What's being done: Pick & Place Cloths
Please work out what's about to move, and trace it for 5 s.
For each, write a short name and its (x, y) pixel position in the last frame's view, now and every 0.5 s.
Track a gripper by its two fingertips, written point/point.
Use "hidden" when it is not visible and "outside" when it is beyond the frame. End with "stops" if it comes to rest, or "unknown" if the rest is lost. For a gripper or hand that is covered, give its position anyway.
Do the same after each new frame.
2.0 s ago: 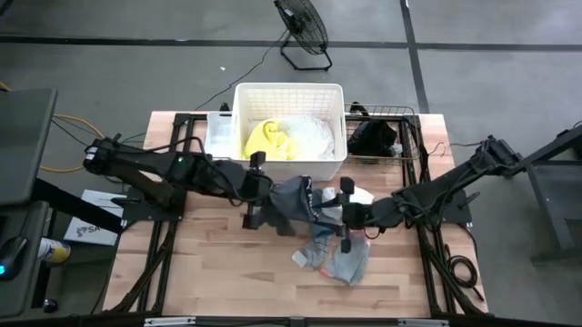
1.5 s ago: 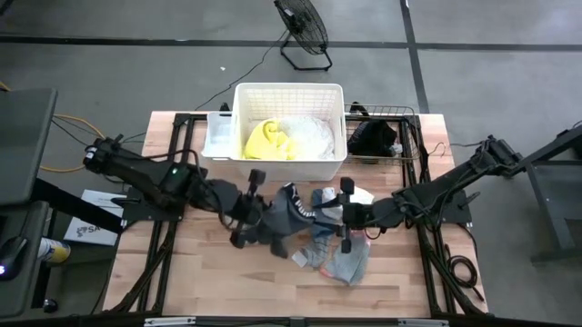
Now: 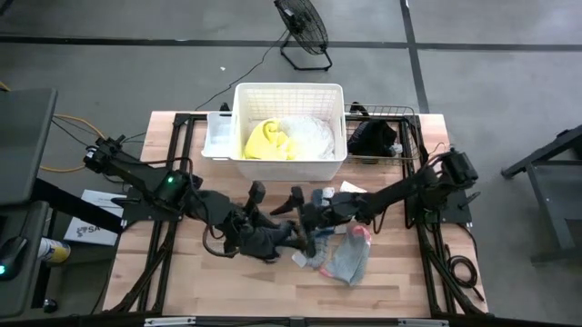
dark grey cloth: (268, 242) (271, 238) (272, 239) (278, 230) (288, 214) (298, 197) (332, 180) (352, 161) (364, 141) (375, 121) (378, 118)
robot's left gripper: (278, 228)/(278, 228) (282, 228)/(282, 228) (282, 227)/(282, 227) (282, 225)/(281, 228) (271, 180)/(271, 203) (249, 170)/(252, 191) (246, 172)/(249, 192) (247, 173)/(250, 193) (250, 178)/(253, 198) stops
robot's right gripper: (274, 244)/(269, 216) (267, 243)/(262, 217) (266, 237)/(264, 227) (265, 231)/(265, 230) (279, 215)/(279, 214) (308, 191)/(309, 190) (343, 176)/(344, 175) (371, 167)/(372, 166) (385, 138)/(386, 137) (402, 109)/(403, 109) (393, 112)/(394, 111)

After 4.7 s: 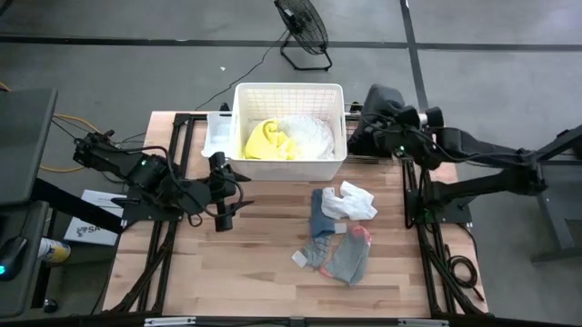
dark grey cloth: (379, 113) (377, 121) (375, 130) (373, 137) stops
robot's right gripper: (396, 112)/(397, 112) (392, 112)/(393, 112) (388, 125)/(388, 124) (386, 127)/(386, 126) (379, 133)/(379, 132) (379, 133)/(380, 131) (376, 135)/(383, 125) (369, 132)/(379, 124) (363, 160)/(369, 151) (350, 200)/(354, 188) (347, 212)/(351, 199)

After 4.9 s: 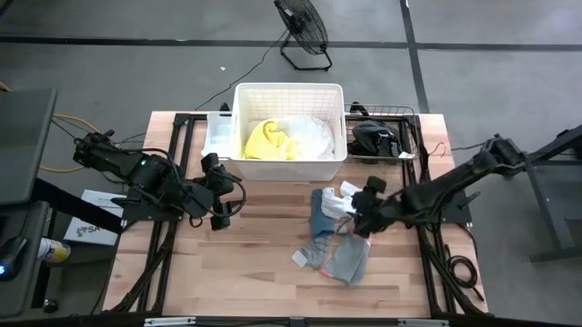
white cloth: (349, 203) (349, 203) (347, 203) (339, 209) (330, 217) (337, 224) (351, 235) (366, 245) (365, 239) (358, 187) (377, 147)
robot's right gripper: (347, 211)/(352, 198) (346, 219)/(351, 206) (347, 216)/(350, 208) (343, 213)/(343, 213) (341, 206)/(341, 206) (352, 224)/(352, 224) (367, 226)/(367, 226) (384, 236)/(384, 236) (377, 226)/(377, 226) (372, 179)/(372, 179) (394, 140)/(394, 140)

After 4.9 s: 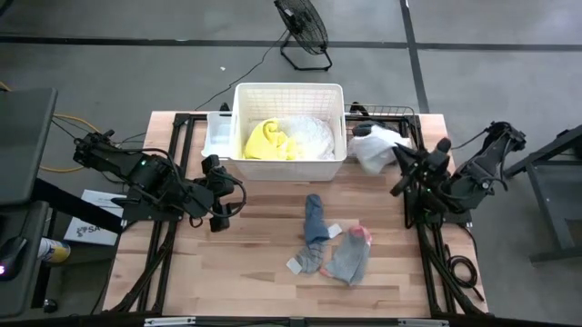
white cloth: (376, 148) (377, 140) (378, 135) (375, 139) (373, 143) (372, 145) stops
robot's right gripper: (393, 144)/(393, 144) (401, 122)/(401, 122) (398, 121)/(398, 121) (391, 124)/(391, 124) (381, 127)/(381, 127) (374, 137)/(375, 137) (370, 141)/(371, 141) (368, 142)/(368, 142) (362, 146)/(370, 142) (362, 141)/(370, 137) (360, 141)/(368, 137)

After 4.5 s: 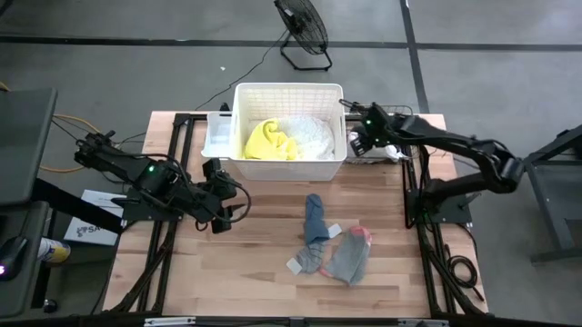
robot's left gripper: (241, 185)/(244, 204) (239, 185)/(243, 203) (236, 184)/(239, 203) (233, 195)/(235, 214) (243, 197)/(244, 216) (234, 190)/(234, 209) (232, 193)/(231, 211) (232, 197)/(230, 214) stops
robot's right gripper: (362, 141)/(370, 137) (360, 141)/(368, 137) (353, 179)/(359, 174) (356, 213)/(363, 208) (358, 237)/(366, 231) (353, 245)/(360, 240) (353, 247)/(361, 244) (366, 246)/(375, 242) (361, 237)/(370, 234) (354, 237)/(363, 234) (355, 235)/(359, 234)

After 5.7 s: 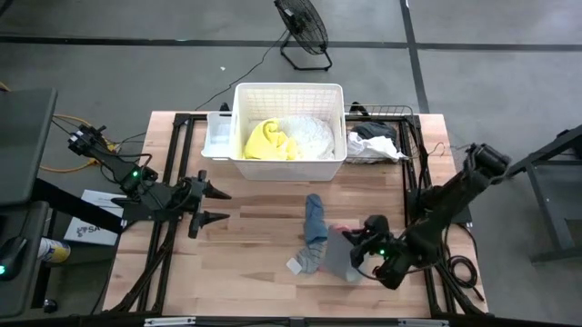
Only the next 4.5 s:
grey sock with pink trim: (342, 253) (339, 234) (329, 217) (315, 208) (310, 200) (310, 188) (306, 179) (302, 178) (302, 187) (302, 195)
robot's left gripper: (231, 199)/(230, 216) (234, 199)/(232, 217) (248, 206)/(247, 225) (256, 206)/(254, 228) (268, 204)/(269, 235) (283, 208)/(285, 235) (293, 209)/(293, 225) (295, 185)/(295, 198) (292, 182)/(288, 191) (292, 182)/(288, 191)
robot's right gripper: (344, 231)/(344, 231) (347, 220)/(347, 220) (347, 217)/(347, 216) (334, 191)/(334, 190) (327, 182)/(327, 182) (325, 169)/(325, 169) (324, 152)/(324, 152) (309, 157)/(309, 157) (319, 180)/(319, 180) (306, 191)/(306, 191)

